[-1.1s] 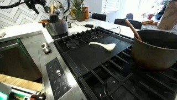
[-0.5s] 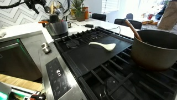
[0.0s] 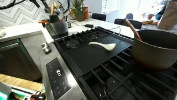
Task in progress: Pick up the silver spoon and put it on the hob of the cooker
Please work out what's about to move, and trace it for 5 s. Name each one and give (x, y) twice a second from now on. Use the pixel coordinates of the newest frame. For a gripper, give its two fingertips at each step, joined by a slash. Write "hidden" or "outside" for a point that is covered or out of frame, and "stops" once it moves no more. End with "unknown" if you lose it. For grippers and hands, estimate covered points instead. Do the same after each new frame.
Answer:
silver serving spoon: (56, 24) (56, 24) (56, 24) (56, 24) (56, 24) (55, 24) (53, 20) (49, 12) (47, 6) (47, 2) (52, 5)
gripper: (47, 7)/(40, 7) (50, 10)/(43, 6) (50, 16)/(43, 9) (55, 18)/(50, 12) (54, 18)/(52, 15) (53, 16)/(53, 16) (50, 13)/(50, 13) (46, 2)/(45, 2) outside outside outside

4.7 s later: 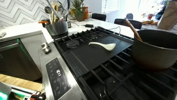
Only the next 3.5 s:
silver serving spoon: (49, 2) (54, 7) (58, 18) (71, 41) (80, 55) (87, 67) (89, 70) (89, 70)
gripper: outside outside (51, 4)/(51, 4) (67, 28)/(66, 28) (80, 42)/(80, 42) (86, 45)/(85, 45) (90, 42)/(85, 46) (87, 36)/(81, 40)

